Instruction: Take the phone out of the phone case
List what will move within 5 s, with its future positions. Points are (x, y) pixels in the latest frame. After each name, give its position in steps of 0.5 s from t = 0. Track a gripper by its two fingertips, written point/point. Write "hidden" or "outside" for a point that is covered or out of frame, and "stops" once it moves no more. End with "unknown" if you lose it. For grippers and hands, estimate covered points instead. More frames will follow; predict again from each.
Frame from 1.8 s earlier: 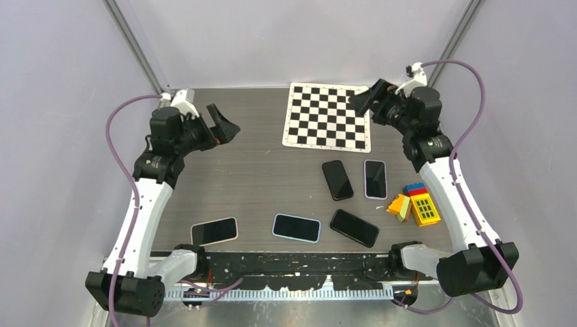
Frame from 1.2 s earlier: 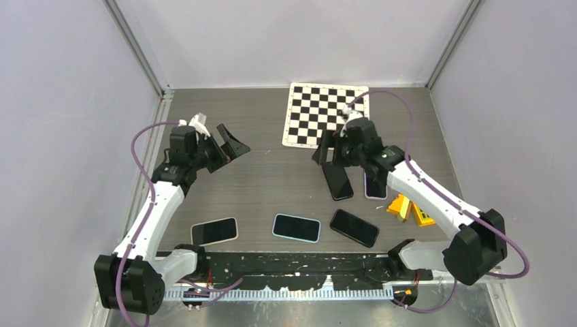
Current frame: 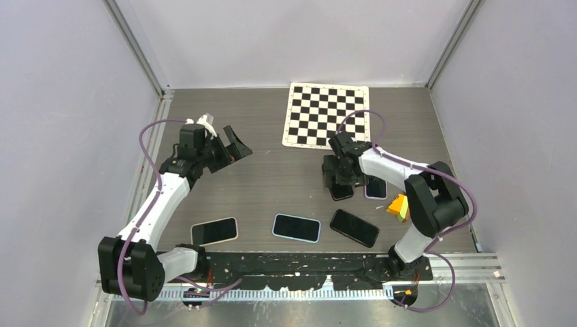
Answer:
dark phone with purple edge: (338, 181) (338, 181) (322, 175) (303, 168) (292, 162) (289, 156) (279, 134) (264, 102) (261, 95) (259, 99) (259, 103)
black phone case: (338, 181) (338, 181) (322, 175) (303, 168) (292, 162) (289, 156) (279, 134) (264, 102) (261, 95) (259, 99) (259, 103)
robot's left gripper: (231, 161)/(251, 151) (230, 161)/(250, 150) (232, 160)/(251, 148) (263, 166)/(277, 153) (279, 155)/(288, 145) (287, 152)/(288, 151) (274, 125)/(275, 124) (257, 94)/(258, 92) (257, 93)/(257, 91) (256, 94)/(256, 92) (256, 100)/(256, 98)
robot's right gripper: (330, 186)/(355, 185) (327, 187)/(351, 185) (321, 182)/(340, 181) (295, 167)/(313, 165) (284, 169)/(301, 166) (279, 162)/(296, 159) (292, 136)/(311, 138) (269, 119)/(283, 127) (270, 102)/(275, 110) (272, 106)/(273, 111) (271, 116)/(273, 118)

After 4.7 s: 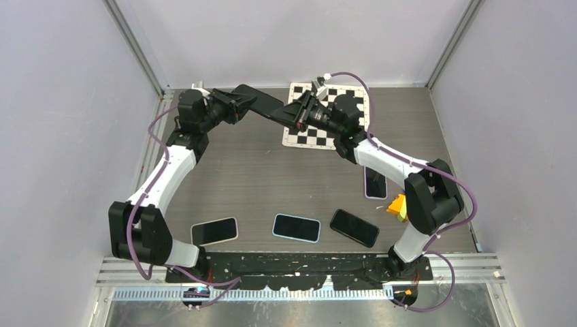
dark phone with purple edge: (259, 101) (260, 104) (258, 113) (260, 116) (263, 115) (261, 111) (263, 113) (260, 110) (260, 109) (259, 107) (257, 103)
black phone case: (259, 101) (260, 104) (258, 113) (260, 116) (263, 115) (261, 111) (263, 113) (260, 110) (260, 109) (259, 107) (257, 103)
robot's left gripper: (256, 99)/(256, 97) (257, 103)/(257, 100) (256, 114)/(256, 112) (260, 117)/(260, 114) (260, 114)/(260, 112) (258, 110)/(257, 107) (258, 112)/(257, 109) (256, 109)/(256, 106) (262, 105)/(262, 103) (261, 102)/(261, 101) (257, 95)/(258, 94)
robot's right gripper: (272, 113)/(273, 116) (270, 118)/(273, 119) (270, 129)/(273, 128) (270, 138)/(281, 136) (268, 124)/(272, 126) (268, 121)/(271, 122) (273, 128)/(275, 127) (283, 135)/(294, 132) (287, 132)/(289, 130) (285, 125)/(285, 125) (284, 117)/(284, 117)

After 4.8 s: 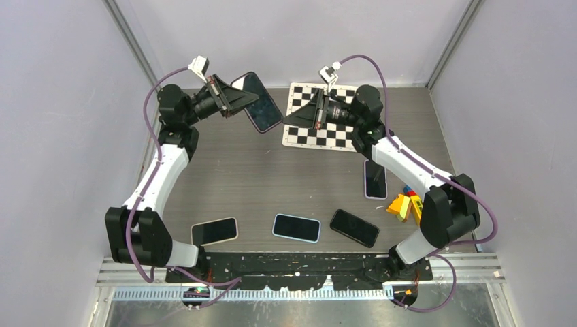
dark phone with purple edge: (257, 102) (258, 104) (259, 106) (254, 101) (250, 101) (249, 102) stops
black phone case: (257, 102) (258, 104) (259, 106) (254, 101) (250, 101) (249, 102) stops
robot's left gripper: (259, 97)/(259, 96) (255, 96)/(256, 95) (260, 100)/(260, 99) (251, 96)/(251, 94) (248, 100)/(247, 97) (246, 100)/(245, 97) (247, 101)/(246, 99) (242, 105)/(241, 102) (244, 102)/(243, 99) stops
robot's right gripper: (284, 120)/(284, 120) (286, 115)/(286, 115) (298, 135)/(299, 136) (282, 120)/(289, 122) (269, 115)/(276, 120) (266, 119)/(268, 120) (263, 116)/(266, 119) (263, 117)/(264, 118) (276, 119)/(278, 123) (277, 102)/(280, 108) (271, 103)/(273, 108)

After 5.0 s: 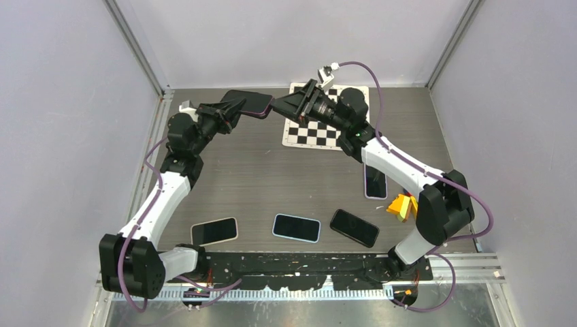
dark phone with purple edge: (246, 104) (246, 103) (253, 98) (259, 97) (264, 94) (268, 92) (268, 94) (267, 95) (266, 97) stops
black phone case: (246, 104) (246, 103) (253, 99) (259, 98) (264, 96) (268, 94) (268, 95) (267, 96) (266, 98) stops
robot's left gripper: (245, 101)/(244, 99) (244, 101)/(243, 98) (253, 96)/(252, 93) (259, 95)/(259, 92) (265, 87)/(264, 85) (271, 100)/(268, 84) (273, 131)/(276, 110) (274, 122)/(273, 106) (275, 119)/(271, 101) stops

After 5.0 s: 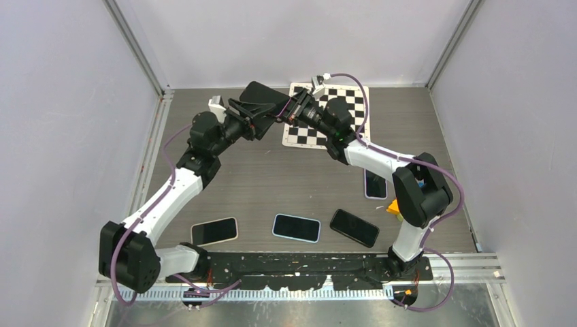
dark phone with purple edge: (265, 99) (266, 97) (266, 97) (264, 97) (256, 106) (243, 122) (238, 128) (237, 130) (239, 129) stops
black phone case: (265, 100) (266, 99) (266, 99) (264, 99) (270, 101) (281, 104) (264, 111) (260, 115) (258, 119) stops
robot's left gripper: (275, 115)/(273, 104) (275, 113)/(274, 105) (274, 110)/(273, 109) (272, 107)/(271, 101) (270, 111)/(270, 110) (258, 136)/(258, 134) (241, 141)/(242, 139) (242, 143)/(243, 142) (240, 135)/(245, 131) (227, 141)/(243, 129) (223, 154)/(240, 142)
robot's right gripper: (266, 106)/(266, 107) (265, 107)/(266, 108) (266, 107)/(267, 108) (264, 110)/(265, 111) (274, 111)/(276, 112) (287, 106)/(288, 108) (258, 116)/(260, 117) (256, 118)/(259, 120) (255, 126)/(261, 130) (257, 124)/(273, 132) (274, 123)/(275, 123)

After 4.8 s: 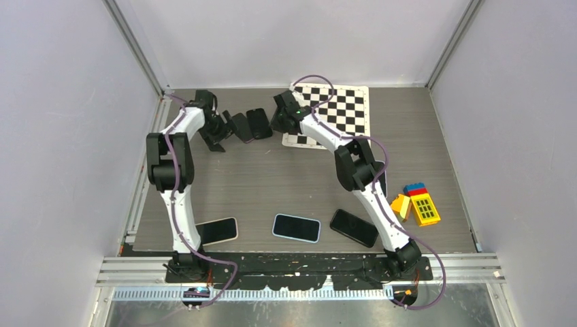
black phone case: (259, 123) (258, 121) (257, 120) (256, 119) (254, 120) (254, 120) (251, 119) (251, 115) (259, 111) stops
robot's left gripper: (225, 150)/(241, 138) (218, 155)/(236, 143) (216, 157)/(234, 146) (212, 159)/(231, 147) (210, 165)/(229, 154) (208, 166)/(227, 154) stops
robot's right gripper: (271, 126)/(275, 128) (267, 127)/(277, 128) (262, 135)/(273, 139) (265, 133)/(267, 135) (277, 123)/(278, 124) (268, 122)/(276, 128) (264, 128)/(267, 131) (268, 126)/(268, 127) (277, 121)/(278, 121) (274, 116)/(280, 120) (270, 120)/(284, 126)

